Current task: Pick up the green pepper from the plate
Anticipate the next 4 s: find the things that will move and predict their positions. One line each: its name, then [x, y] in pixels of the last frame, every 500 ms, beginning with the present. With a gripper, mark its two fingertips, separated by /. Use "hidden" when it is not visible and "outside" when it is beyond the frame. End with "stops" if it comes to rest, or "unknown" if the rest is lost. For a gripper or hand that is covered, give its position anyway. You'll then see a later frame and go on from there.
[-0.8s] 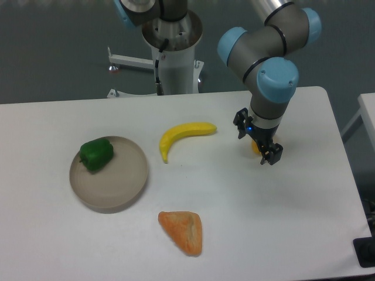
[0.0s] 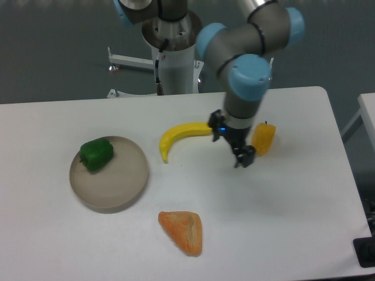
green pepper: [97, 154] [97, 154] [97, 154] [97, 154] [97, 157] [98, 158] [123, 160] [179, 157] [214, 149]
gripper: [236, 164]/[215, 140] [173, 155]/[154, 132] [131, 156]/[111, 135] [107, 160]/[87, 140] [101, 167]/[86, 150] [95, 161]/[89, 154] [118, 165]/[112, 158] [184, 156]/[176, 150] [240, 149]/[232, 142]

